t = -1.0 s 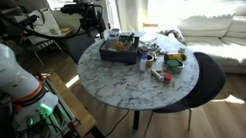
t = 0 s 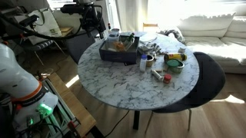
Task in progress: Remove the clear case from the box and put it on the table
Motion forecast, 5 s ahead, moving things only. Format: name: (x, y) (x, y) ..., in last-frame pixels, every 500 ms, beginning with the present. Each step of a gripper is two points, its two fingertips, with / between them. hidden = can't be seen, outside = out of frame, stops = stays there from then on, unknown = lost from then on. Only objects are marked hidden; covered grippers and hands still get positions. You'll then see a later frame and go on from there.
clear plastic case: (119, 45) (119, 45) (119, 45) (119, 45) (119, 45) (119, 45) (119, 45) (119, 45) (119, 43) (118, 39) (115, 34)
green bottle with red cap: (128, 41) (128, 41) (128, 41) (128, 41) (128, 41) (128, 41) (128, 41) (128, 40) (128, 38) (127, 33) (125, 28)
orange packet: (119, 46) (119, 46) (119, 46) (119, 46) (119, 46) (119, 46) (119, 46) (120, 47) (120, 45) (118, 41) (114, 37)
translucent plastic tub: (113, 41) (113, 41) (113, 41) (113, 41) (113, 41) (113, 41) (113, 41) (113, 40) (112, 38) (110, 33) (107, 27)
gripper: (102, 39)/(91, 38) (112, 37)/(103, 32) (118, 41)/(113, 35) (119, 41)/(116, 35) (120, 43)/(119, 37) (123, 47)/(123, 41) (123, 48)/(123, 44) (124, 47)/(124, 46) (124, 46)/(124, 45) (123, 41)/(123, 41) (118, 36)/(118, 36)

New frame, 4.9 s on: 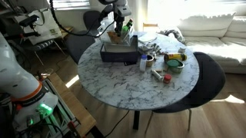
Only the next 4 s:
clear plastic case: (116, 34) (110, 36) (105, 46) (110, 56) (118, 65) (123, 67) (128, 69) (129, 70) (130, 70)
green bottle with red cap: (125, 28) (120, 30) (115, 38) (116, 50) (124, 61) (129, 65) (134, 68) (136, 68) (137, 68)
orange packet: (115, 37) (107, 39) (101, 48) (104, 54) (113, 62) (119, 66) (124, 67) (125, 67) (126, 67)
translucent plastic tub: (108, 27) (101, 29) (96, 36) (103, 39) (114, 45) (120, 50) (126, 55) (127, 56) (128, 56)
gripper: (119, 37)/(119, 37) (110, 39)/(110, 39) (100, 47)/(101, 47) (98, 59)/(98, 59) (105, 68)/(106, 67) (112, 69)/(113, 69) (118, 71)/(118, 71) (120, 71)/(121, 70) (120, 64)/(127, 60)

